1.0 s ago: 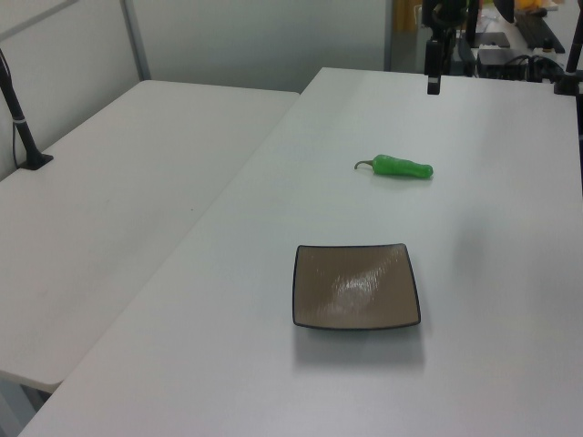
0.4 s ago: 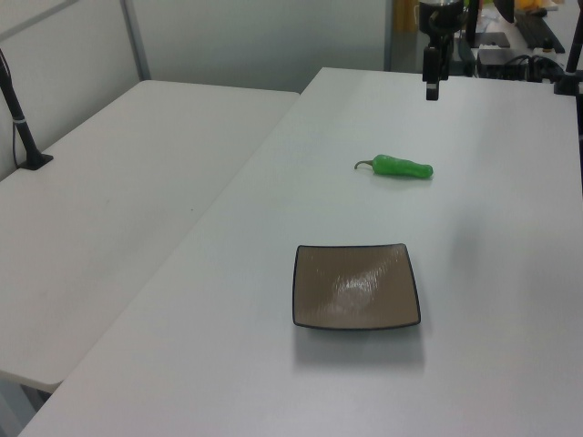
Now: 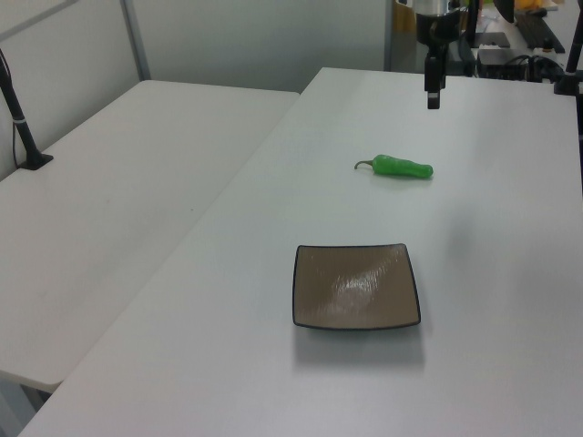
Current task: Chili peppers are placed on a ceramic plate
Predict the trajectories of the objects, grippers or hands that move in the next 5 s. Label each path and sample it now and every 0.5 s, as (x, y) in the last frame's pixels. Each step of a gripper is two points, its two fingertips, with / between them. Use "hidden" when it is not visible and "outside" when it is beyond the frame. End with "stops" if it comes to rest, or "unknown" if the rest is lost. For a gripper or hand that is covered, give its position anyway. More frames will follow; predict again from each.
green chili pepper: (399, 168) (399, 168) (399, 168) (399, 168) (399, 168) (399, 168) (400, 165) (395, 152) (391, 130) (374, 141) (360, 165)
gripper: (439, 90)/(433, 109) (418, 96)/(410, 115) (412, 104)/(403, 125) (403, 128)/(393, 149) (403, 145)/(392, 165) (402, 160)/(393, 179) (400, 167)/(395, 175) (393, 155)/(388, 163) (392, 133)/(386, 140) (372, 147)/(366, 153) (358, 172)/(352, 178)

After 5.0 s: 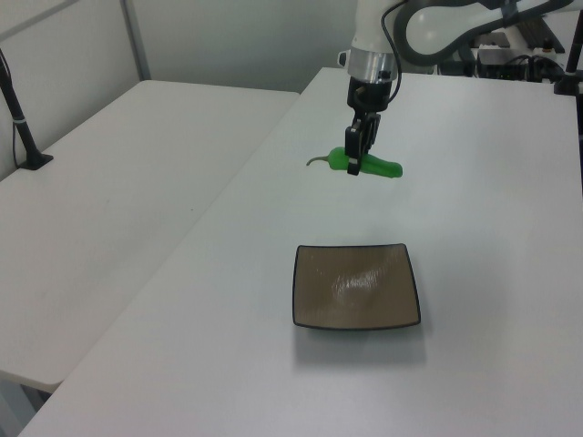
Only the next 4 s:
green chili pepper: (361, 163) (352, 191) (344, 229) (345, 286) stops
gripper: (359, 170)/(353, 176) (349, 198)/(344, 205) (338, 236)/(332, 245) (341, 247)/(331, 270) (342, 233)/(329, 259) (382, 171)/(373, 198) (409, 114)/(395, 133) (436, 80)/(421, 97) (439, 81)/(425, 97)

